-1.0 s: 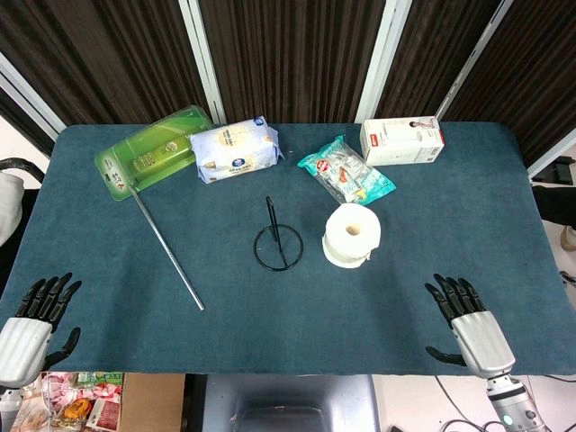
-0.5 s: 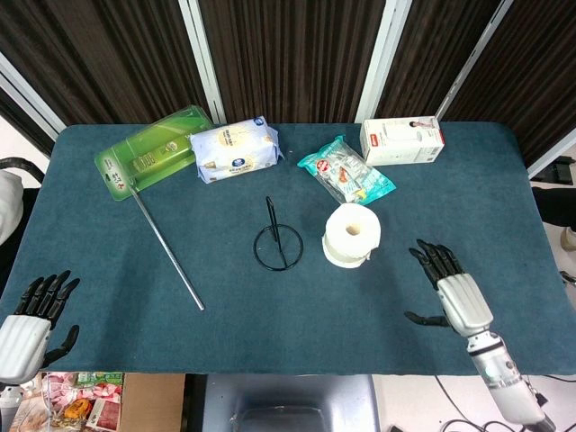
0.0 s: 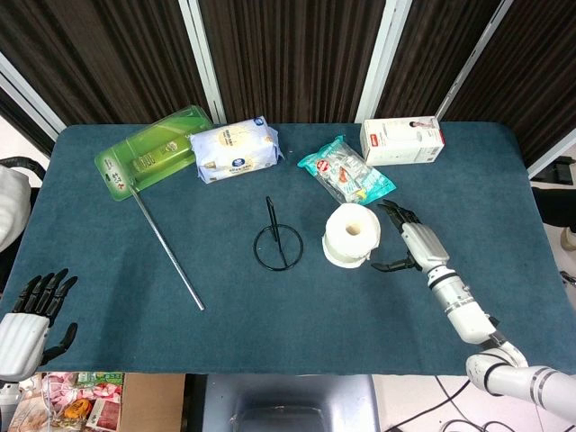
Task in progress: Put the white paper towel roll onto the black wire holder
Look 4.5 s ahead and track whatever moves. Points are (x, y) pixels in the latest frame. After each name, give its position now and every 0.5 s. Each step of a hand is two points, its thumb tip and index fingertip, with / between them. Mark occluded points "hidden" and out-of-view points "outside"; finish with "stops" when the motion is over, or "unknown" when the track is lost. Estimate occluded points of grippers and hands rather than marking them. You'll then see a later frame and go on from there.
white paper towel roll: (351, 236) (351, 236) (353, 235) (345, 206) (322, 175) (275, 193) (274, 209) (287, 242) (277, 238) (277, 237)
right robot hand: (372, 265)/(378, 204) (357, 257)/(362, 202) (351, 251)/(358, 204) (345, 227)/(359, 172) (325, 204)/(344, 138) (271, 218)/(284, 155) (269, 230)/(280, 169) (282, 228)/(291, 153) (326, 264)/(325, 190) (416, 322)/(420, 257)

